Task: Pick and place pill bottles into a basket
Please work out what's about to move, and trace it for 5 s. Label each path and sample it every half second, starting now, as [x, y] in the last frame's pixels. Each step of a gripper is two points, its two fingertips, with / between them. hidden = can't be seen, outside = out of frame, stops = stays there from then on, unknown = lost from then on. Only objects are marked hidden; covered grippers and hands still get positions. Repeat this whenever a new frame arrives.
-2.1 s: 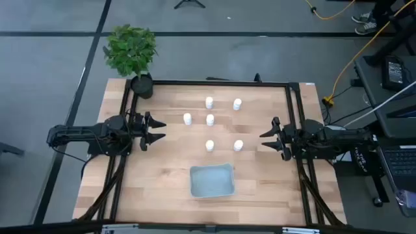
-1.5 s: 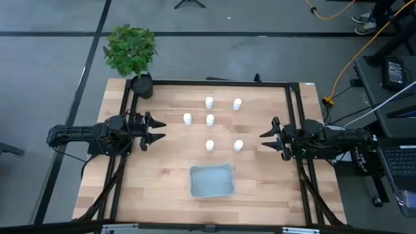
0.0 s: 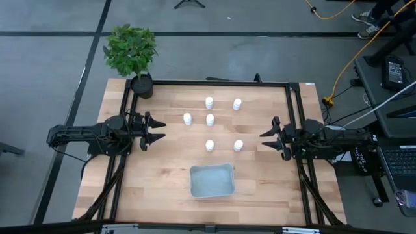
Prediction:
robot's left gripper: [167, 126]/[166, 135] [167, 126]/[166, 135] [166, 123]/[166, 132] [155, 104]/[155, 113] [160, 71]/[164, 83] [196, 67]/[203, 79] [184, 94]/[189, 103] [180, 103]/[186, 115] [180, 111]/[187, 123] [186, 114]/[193, 125] [187, 115]/[191, 121]
robot's right gripper: [262, 143]/[260, 136] [275, 126]/[273, 119] [287, 112]/[284, 106] [291, 96]/[289, 92] [278, 83]/[282, 76] [268, 87]/[272, 81] [265, 89]/[269, 84] [259, 92]/[263, 86] [255, 94]/[259, 88] stops

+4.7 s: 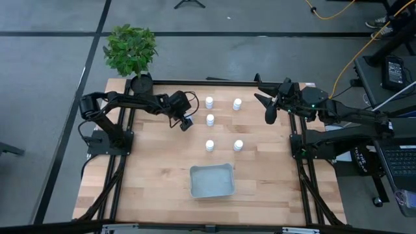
white pill bottle: [187, 119] [187, 119] [203, 118] [201, 145] [198, 172] [202, 180] hidden [205, 177] stops
robot's left gripper: [186, 114]/[192, 124] [189, 117]/[192, 122] [209, 120]/[208, 126] [195, 158]/[194, 166] [194, 178]/[192, 186] [208, 174]/[206, 182] [208, 174]/[208, 182] [212, 166]/[212, 184] [220, 142]/[222, 162] [230, 148]/[225, 171] [226, 149]/[220, 171]
robot's right gripper: [254, 94]/[258, 88] [254, 94]/[258, 88] [254, 95]/[258, 88] [253, 97]/[256, 90] [253, 101]/[254, 95] [244, 116]/[245, 109] [250, 118]/[250, 111] [251, 122]/[250, 115] [256, 145]/[254, 137] [245, 150]/[245, 136] [236, 150]/[237, 136]

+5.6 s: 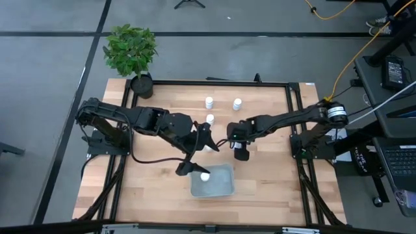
white pill bottle: [238, 146] [238, 146] [237, 145] [234, 140] hidden hidden hidden hidden hidden [217, 179] [217, 179]
robot's left gripper: [219, 152]/[210, 172] [218, 154]/[209, 174] [218, 153]/[208, 174] [206, 136]/[200, 156] [187, 106]/[191, 126] [180, 100]/[186, 119] [179, 103]/[185, 123] [179, 104]/[185, 124] [179, 104]/[185, 124] [181, 108]/[189, 125] [192, 132]/[196, 149]
robot's right gripper: [235, 152]/[236, 139] [238, 150]/[239, 143] [238, 152]/[239, 146] [236, 147]/[236, 140] [230, 166]/[230, 158] [221, 181]/[221, 173] [221, 183]/[221, 175] [219, 180]/[220, 169] [224, 177]/[225, 167] [232, 149]/[237, 138] [246, 122]/[255, 105]

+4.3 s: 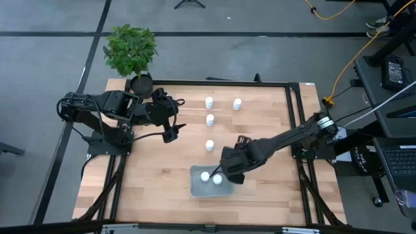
white pill bottle: [210, 146] [210, 146] [210, 146] [210, 146] [210, 146] [210, 146] hidden hidden hidden [204, 169] [201, 175]
robot's left gripper: [180, 105]/[186, 124] [186, 120]/[192, 138] [199, 136]/[204, 152] [196, 132]/[205, 144] [199, 140]/[206, 153] [205, 138]/[211, 149] [208, 140]/[215, 151] [208, 140]/[214, 148] [209, 146]/[212, 151] [213, 152]/[213, 159] [199, 170]/[199, 178]
robot's right gripper: [232, 164]/[235, 153] [237, 134]/[245, 119] [259, 109]/[269, 92] [270, 107]/[279, 90] [280, 99]/[290, 83] [272, 110]/[281, 95] [275, 109]/[283, 94] [274, 112]/[282, 97] [274, 113]/[282, 97] [274, 112]/[281, 97] [267, 113]/[274, 97]

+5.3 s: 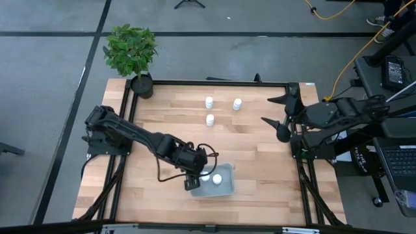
white pill bottle: [201, 176] hidden hidden hidden hidden hidden hidden [200, 190] stops
robot's left gripper: [199, 167]/[200, 175] [202, 186]/[203, 194] [201, 184]/[202, 192] [201, 184]/[202, 192] [200, 182]/[202, 195] [198, 181]/[200, 197] [201, 170]/[202, 187] [214, 138]/[219, 155] [201, 106]/[210, 124] [187, 90]/[198, 108] [186, 90]/[197, 107]
robot's right gripper: [261, 118]/[267, 100] [259, 129]/[260, 110] [256, 137]/[256, 117] [256, 138]/[256, 117] [256, 138]/[256, 117] [256, 138]/[256, 117] [254, 124]/[257, 106] [244, 105]/[248, 91] [235, 104]/[240, 92] [235, 104]/[240, 93] [235, 107]/[240, 97]

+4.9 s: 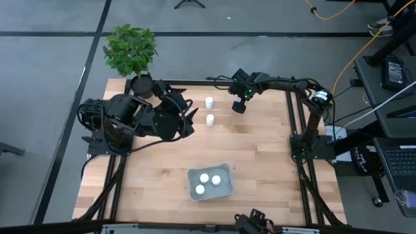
white pill bottle: hidden hidden [239, 118] [240, 149] [230, 175] [228, 181] [227, 183] [226, 185] hidden hidden hidden
robot's left gripper: [186, 90]/[197, 107] [186, 90]/[197, 107] [179, 84]/[191, 102] [174, 72]/[187, 88] [175, 74]/[188, 89] [179, 84]/[192, 101] [179, 88]/[192, 104] stops
robot's right gripper: [235, 107]/[240, 96] [238, 107]/[240, 102] [236, 112]/[237, 106] [243, 154]/[241, 147] [231, 183]/[230, 174] [230, 186]/[229, 178] [231, 186]/[229, 178] [229, 190]/[227, 182] [228, 188]/[227, 181] [229, 193]/[227, 178] [233, 189]/[230, 173]

